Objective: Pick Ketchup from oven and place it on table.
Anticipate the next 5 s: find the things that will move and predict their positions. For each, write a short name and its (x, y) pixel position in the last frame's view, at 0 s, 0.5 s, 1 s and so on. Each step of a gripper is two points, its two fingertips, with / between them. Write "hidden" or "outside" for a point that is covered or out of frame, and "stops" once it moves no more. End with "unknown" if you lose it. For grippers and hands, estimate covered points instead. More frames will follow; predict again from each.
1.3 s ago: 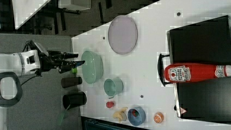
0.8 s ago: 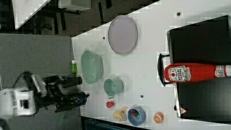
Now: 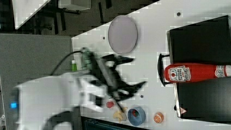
red ketchup bottle: (196, 73) (196, 73) (197, 71) (194, 67) (153, 62) (111, 58) (121, 61) (138, 65) (145, 66) stops
black robot gripper: (134, 59)/(147, 82) (159, 62)/(169, 85) (171, 66)/(178, 85) (167, 69)/(173, 82) (136, 65)/(143, 76) (105, 62)/(114, 71) (115, 64)/(124, 74) (131, 68)/(139, 79) (118, 63)/(127, 75) (93, 56)/(103, 70) (86, 59)/(94, 74)

